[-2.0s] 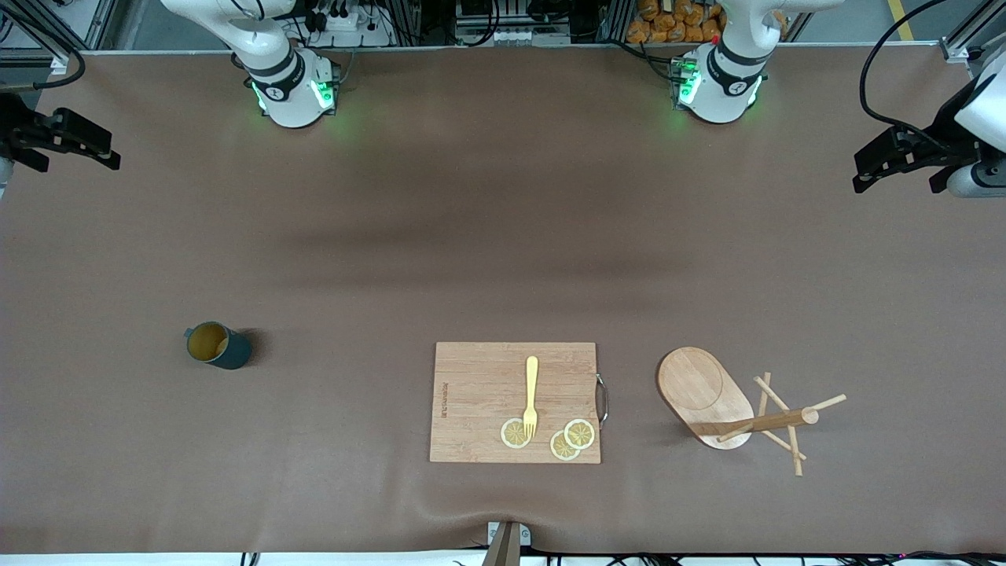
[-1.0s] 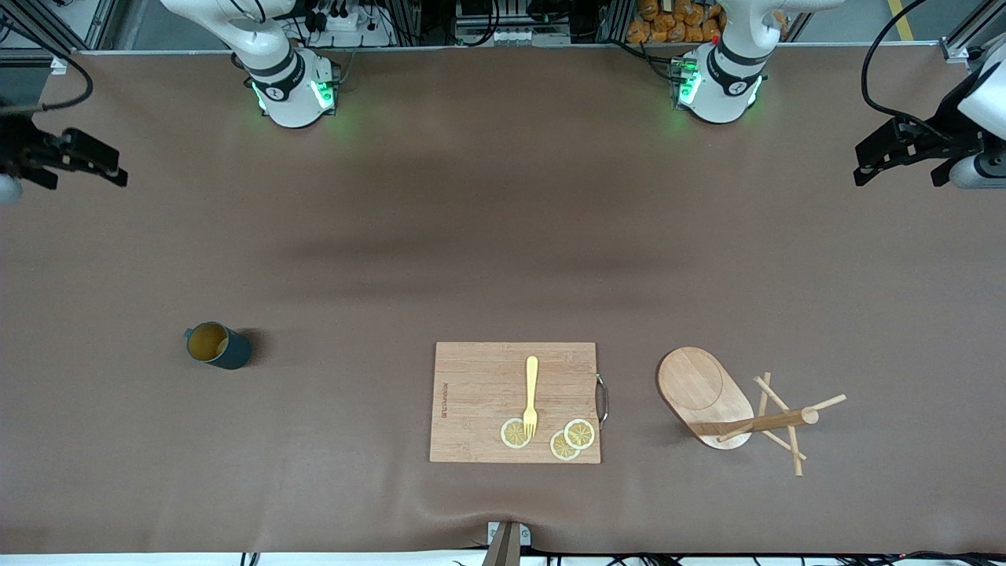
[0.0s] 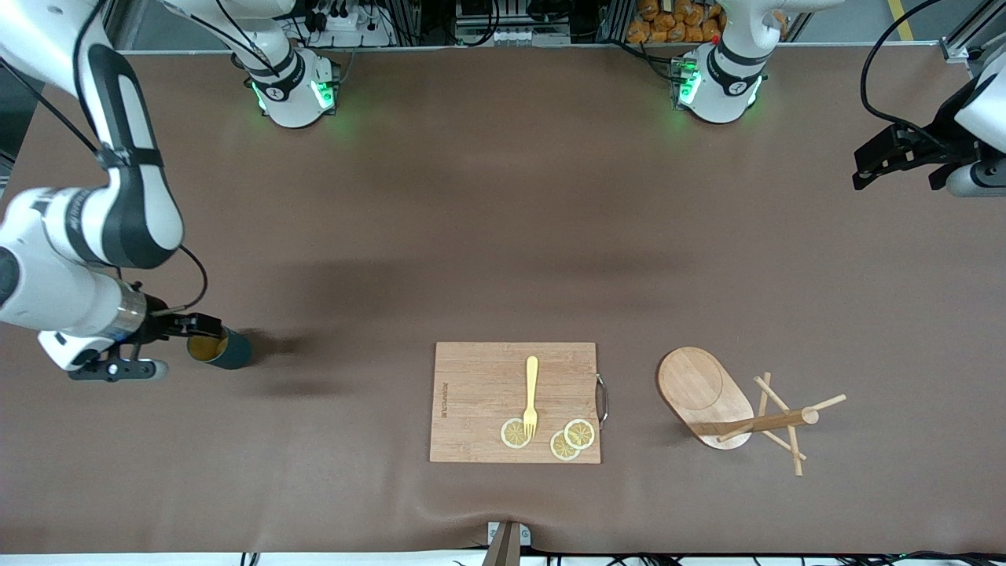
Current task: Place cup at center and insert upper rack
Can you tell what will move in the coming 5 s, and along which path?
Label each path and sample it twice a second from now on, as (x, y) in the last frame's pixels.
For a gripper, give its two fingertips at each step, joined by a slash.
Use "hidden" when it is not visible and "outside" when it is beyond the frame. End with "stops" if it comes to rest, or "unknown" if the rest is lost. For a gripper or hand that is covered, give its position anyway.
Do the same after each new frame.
dark teal mug: (219, 344) (219, 344) (219, 344) (229, 347) (281, 338) (362, 320) (447, 261) (496, 224) (503, 217) stops
robot's right gripper: (167, 335)/(216, 334) (195, 346)/(240, 345) (216, 348)/(248, 347) (239, 347)/(241, 346) (276, 342)/(278, 341) (374, 308)/(376, 308) (470, 247)/(472, 248) (516, 217)/(518, 217) (520, 215)/(522, 215) (520, 215)/(521, 216) (510, 215)/(531, 219)

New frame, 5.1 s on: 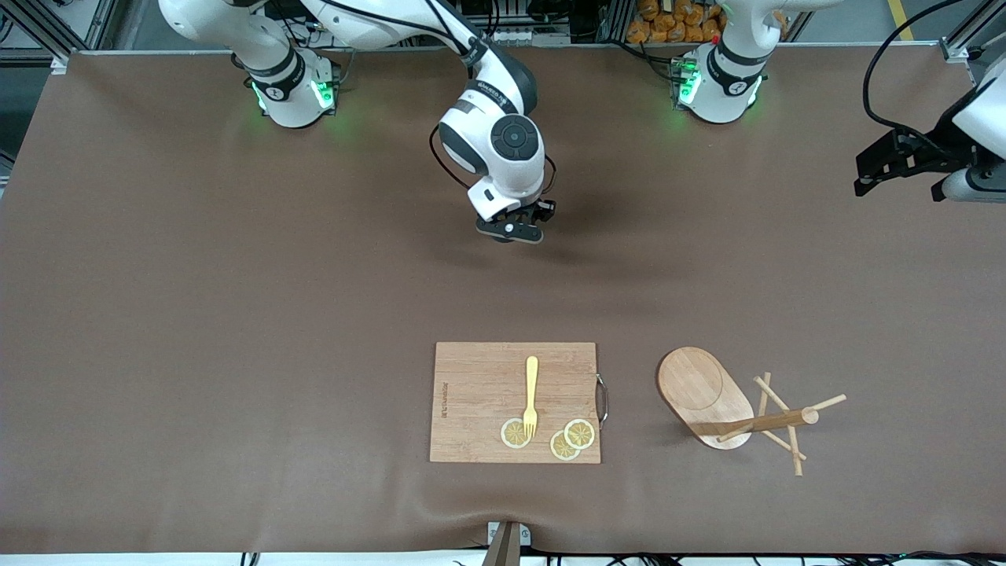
robot's left gripper: (859, 192)/(930, 195) (817, 182)/(887, 181) (739, 166)/(806, 158) (655, 161)/(715, 145) (568, 166)/(625, 146) (496, 170)/(547, 146) (467, 179)/(510, 153) (455, 187)/(489, 160) (463, 195)/(489, 169) (468, 206)/(490, 180) (467, 208)/(489, 183)
robot's right gripper: (509, 216)/(533, 220) (501, 228)/(544, 237) (388, 204)/(442, 215) (180, 186)/(242, 187) (36, 191)/(110, 188) (33, 206)/(104, 203) (37, 214)/(105, 213) (55, 210)/(119, 207) (76, 193)/(136, 188) stops

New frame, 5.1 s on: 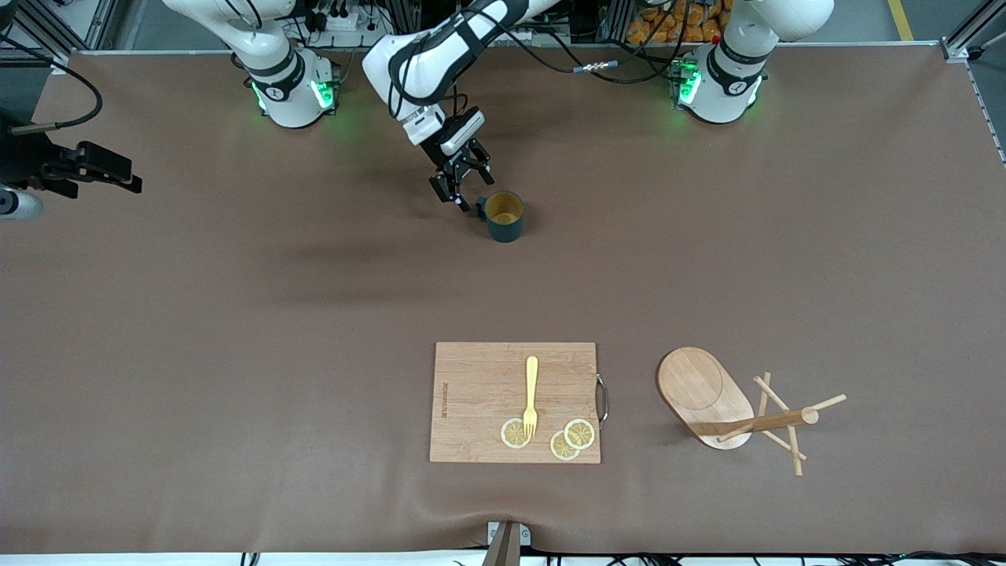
dark teal mug: (503, 217) (503, 217) (503, 217) (503, 217) (505, 218) (503, 218) (503, 217) (531, 220) (577, 243) (620, 276) (680, 309)
robot's left gripper: (468, 209)/(489, 184) (473, 214)/(494, 189) (477, 217)/(495, 193) (482, 218)/(492, 204) (482, 220)/(488, 211) (483, 222)/(486, 216) (472, 215)/(476, 207) (493, 217)/(497, 208) (539, 240)/(542, 229) (586, 267)/(588, 255) (654, 301)/(655, 287)
robot's right gripper: (78, 191)/(138, 186) (79, 191)/(139, 186) (80, 192)/(139, 186) (80, 192)/(139, 186) (80, 192)/(140, 187) (80, 192)/(140, 187) (77, 192)/(137, 187) (43, 188)/(110, 185) (40, 191)/(108, 187) (37, 190)/(106, 187) (26, 187)/(96, 184)

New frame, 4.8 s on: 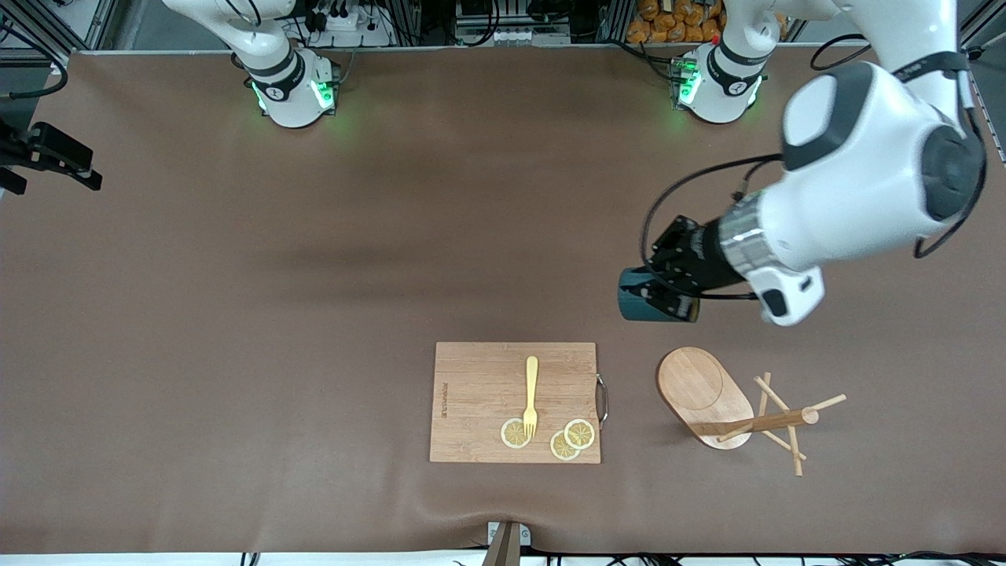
dark teal mug: (657, 296) (710, 327) (712, 344) (736, 347) (737, 354) (734, 354) (745, 355) (751, 361) (754, 369) (755, 375) (756, 380)
robot's left gripper: (632, 290)/(634, 277) (696, 319)/(696, 305) (705, 334)/(706, 321) (744, 336)/(745, 324) (739, 338)/(739, 327) (739, 340)/(739, 328) (752, 340)/(751, 329) (760, 349)/(758, 338) (768, 356)/(766, 345) (769, 364)/(766, 352) (771, 366)/(767, 355)
robot's right gripper: (26, 188)/(97, 184) (27, 186)/(97, 183) (27, 186)/(97, 182) (29, 187)/(99, 183) (29, 187)/(99, 184) (25, 187)/(95, 184) (29, 188)/(99, 184) (31, 188)/(100, 184) (42, 185)/(111, 181) (47, 182)/(115, 178) (53, 182)/(120, 177)

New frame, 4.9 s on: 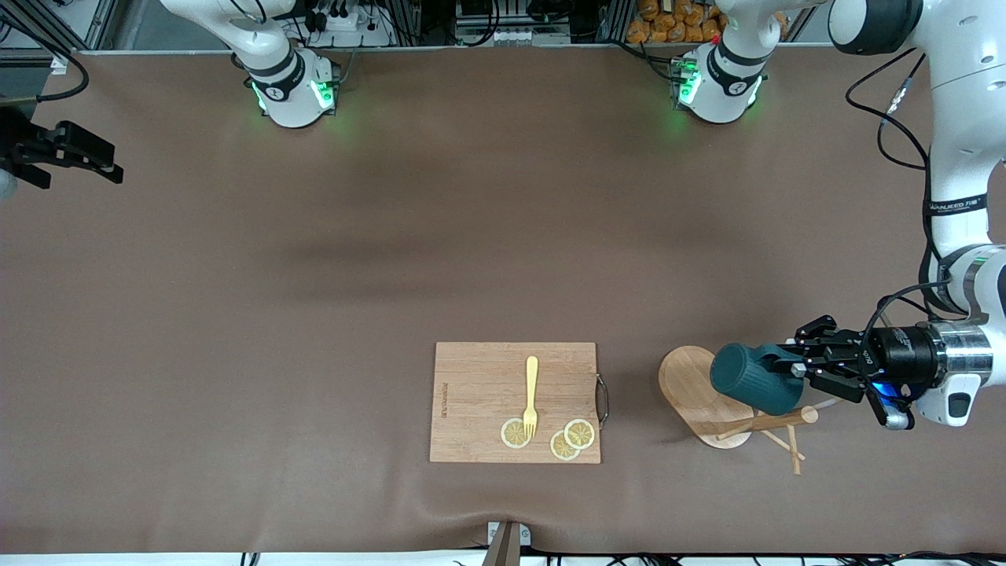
robot's left gripper: (772, 365)/(768, 354) (770, 370)/(766, 359) (766, 373)/(763, 362) (764, 376)/(760, 365) (767, 378)/(763, 367) (767, 381)/(762, 367) (778, 397)/(761, 355) (802, 399)/(779, 351) (856, 381)/(825, 334) (890, 370)/(858, 325) (845, 334)/(846, 298)

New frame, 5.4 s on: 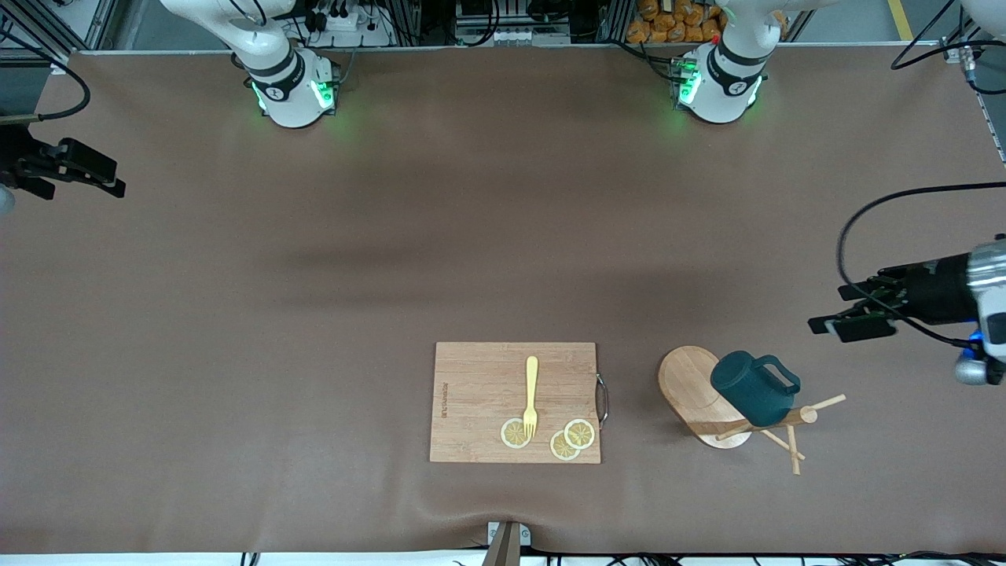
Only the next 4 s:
robot's left gripper: (814, 327)/(839, 296) (787, 322)/(833, 296) (822, 308)/(878, 287) (847, 281)/(908, 264) (846, 261)/(909, 248) (850, 222)/(913, 212) (849, 199)/(911, 191) (854, 187)/(917, 178) unknown
robot's right gripper: (55, 193)/(120, 191) (55, 184)/(120, 183) (58, 166)/(122, 165) (57, 167)/(121, 166) (54, 176)/(118, 175) stops

